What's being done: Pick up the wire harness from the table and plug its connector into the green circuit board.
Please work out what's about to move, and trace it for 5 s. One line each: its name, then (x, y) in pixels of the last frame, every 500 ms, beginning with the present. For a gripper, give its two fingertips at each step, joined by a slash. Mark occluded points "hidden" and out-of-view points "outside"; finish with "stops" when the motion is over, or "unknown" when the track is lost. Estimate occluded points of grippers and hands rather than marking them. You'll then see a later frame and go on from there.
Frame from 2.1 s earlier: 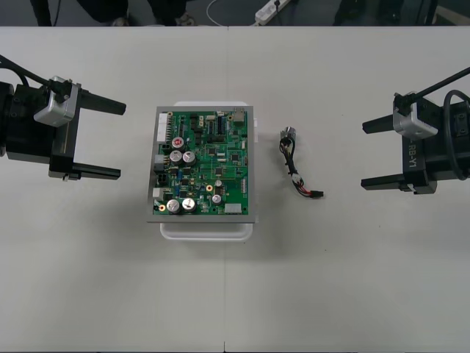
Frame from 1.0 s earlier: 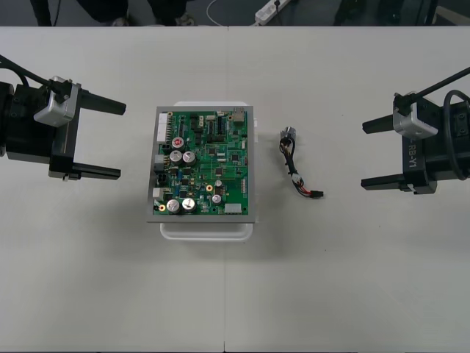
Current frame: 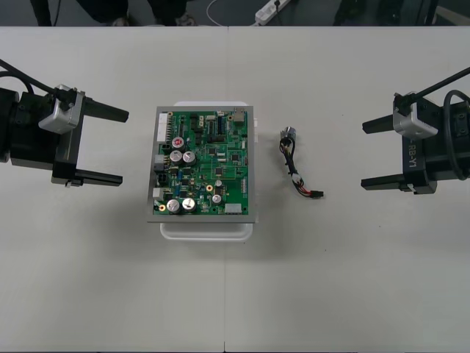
robot's left gripper: (118, 181)/(125, 125) (119, 181)/(126, 124) (118, 187)/(130, 129) (116, 171)/(128, 111) (126, 169)/(139, 111) (142, 178)/(158, 121) (156, 171)/(170, 114) (176, 163)/(186, 105) (181, 155)/(187, 97) (190, 151)/(195, 93) (192, 153)/(197, 95)
robot's right gripper: (362, 178)/(363, 129) (362, 178)/(363, 129) (360, 179)/(361, 131) (361, 179)/(362, 131) (354, 183)/(355, 136) (344, 189)/(343, 145) (336, 196)/(339, 156) (336, 198)/(340, 158) (337, 196)/(339, 156) (332, 198)/(333, 159) (321, 203)/(323, 165)

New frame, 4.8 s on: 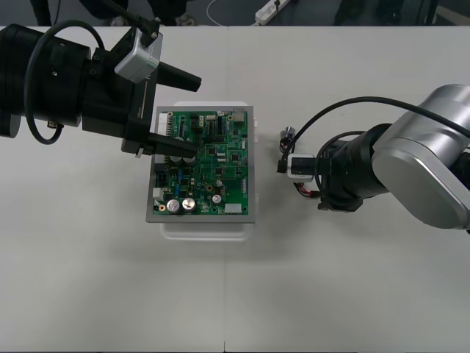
robot's right gripper: (321, 200)/(322, 161) (322, 204)/(323, 166) (322, 211)/(321, 172) (324, 213)/(324, 175) (320, 213)/(320, 175) (319, 212)/(320, 174) (319, 212)/(320, 175) (318, 212)/(320, 175) (319, 212)/(321, 175) (320, 199)/(321, 189) (320, 195)/(321, 191)

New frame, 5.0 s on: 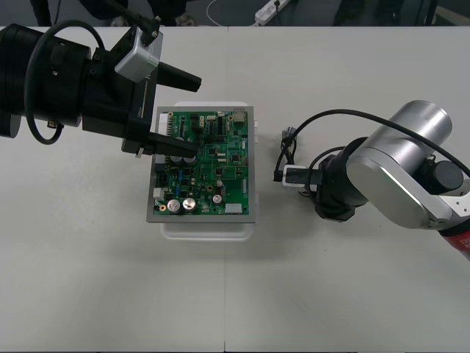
wire harness: (297, 163) (301, 158) (304, 154) (311, 149) (317, 145) (314, 146) (306, 148) (308, 157) (310, 161) (311, 165) (314, 168)
robot's left gripper: (192, 153)/(197, 95) (192, 153)/(197, 95) (192, 153)/(197, 95) (193, 153)/(197, 95) (193, 153)/(197, 95) (195, 156)/(200, 98) (198, 159)/(205, 100) (183, 159)/(196, 100) (157, 145)/(176, 86) (135, 134)/(160, 75) (116, 135)/(148, 76)
robot's right gripper: (320, 195)/(321, 191) (319, 194)/(320, 190) (324, 183)/(325, 179) (339, 178)/(340, 174) (342, 167)/(343, 163) (339, 165)/(339, 161) (333, 168)/(333, 164) (337, 179)/(337, 174) (343, 186)/(342, 182) (349, 193)/(348, 190) (354, 194)/(352, 192)

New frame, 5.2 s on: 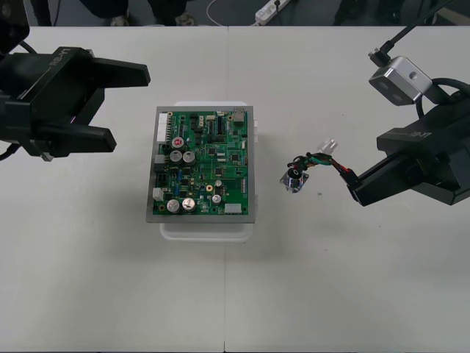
wire harness: (315, 170) (318, 164) (319, 165) (322, 173) (316, 185) (314, 195) (305, 198) (283, 195) (263, 196) (248, 201) (241, 201)
robot's left gripper: (110, 142)/(144, 84) (106, 152)/(141, 94) (109, 154)/(142, 91) (108, 158)/(137, 90) (108, 159)/(137, 92) (106, 160)/(136, 93) stops
robot's right gripper: (355, 194)/(352, 193) (361, 187)/(358, 186) (364, 193)/(359, 192) (369, 198)/(364, 199) (361, 216)/(357, 217) (361, 220)/(357, 221) (345, 229)/(341, 230) (325, 212)/(322, 213) (293, 217)/(290, 219) (284, 223)/(282, 225) (283, 222)/(280, 224)

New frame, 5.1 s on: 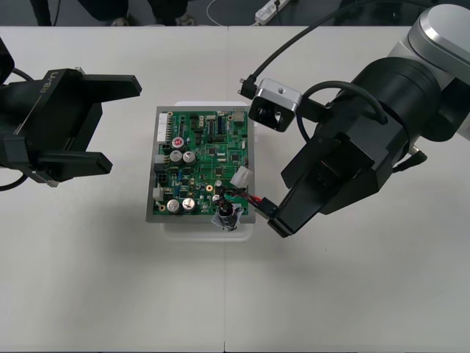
wire harness: (240, 201) (231, 201) (224, 202) (222, 208) (221, 203) (216, 200) stops
robot's left gripper: (104, 162)/(134, 94) (104, 162)/(134, 94) (104, 162)/(134, 94) (104, 162)/(134, 94) (104, 162)/(134, 94) (104, 163)/(134, 94) (105, 164)/(136, 95) (113, 177)/(147, 105) (127, 201)/(166, 125) (130, 240)/(179, 155) (137, 249)/(188, 161)
robot's right gripper: (282, 226)/(279, 227) (272, 232)/(270, 234) (262, 223)/(260, 224) (260, 229)/(258, 231) (259, 227)/(257, 228) (251, 220)/(249, 222) stops

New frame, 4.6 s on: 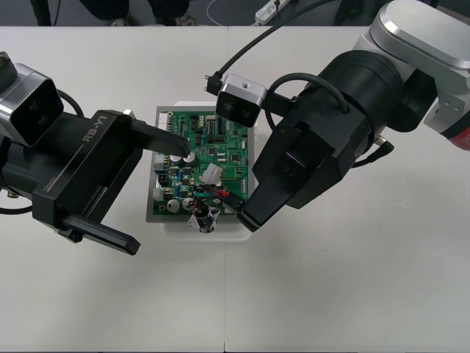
wire harness: (214, 199) (214, 199) (214, 199) (214, 199) (213, 200) (212, 200) (212, 200) (212, 200) (212, 200) (211, 203) (209, 208)
robot's left gripper: (131, 244)/(181, 159) (138, 250)/(190, 162) (139, 270)/(197, 182) (147, 274)/(208, 186) (166, 263)/(222, 175) (176, 252)/(231, 169) (179, 243)/(235, 162) (184, 247)/(240, 166) (185, 246)/(242, 164) (209, 211)/(221, 194) (215, 203)/(216, 201)

